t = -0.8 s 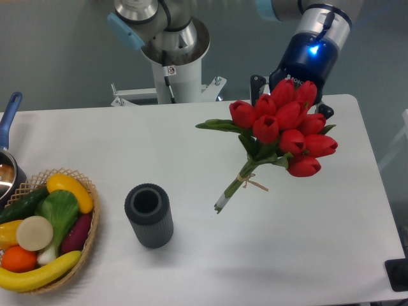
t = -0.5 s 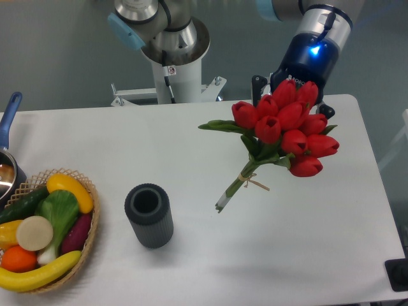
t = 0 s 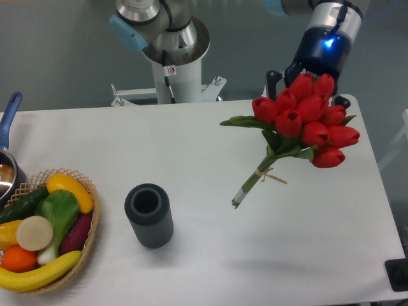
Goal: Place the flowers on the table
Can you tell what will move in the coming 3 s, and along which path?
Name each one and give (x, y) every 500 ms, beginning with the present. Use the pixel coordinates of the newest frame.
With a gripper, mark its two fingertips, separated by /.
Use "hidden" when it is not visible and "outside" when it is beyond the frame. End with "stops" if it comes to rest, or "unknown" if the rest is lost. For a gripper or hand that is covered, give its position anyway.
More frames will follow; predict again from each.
red tulip bouquet: (298, 129) (309, 136) (300, 150) (291, 163) (282, 181) (274, 201) (273, 204)
gripper: (298, 146)/(279, 139) (310, 150)/(291, 145) (313, 155)/(296, 152) (308, 158)/(291, 155) (299, 171)/(286, 166) (289, 190)/(277, 183) (298, 199)/(269, 182)

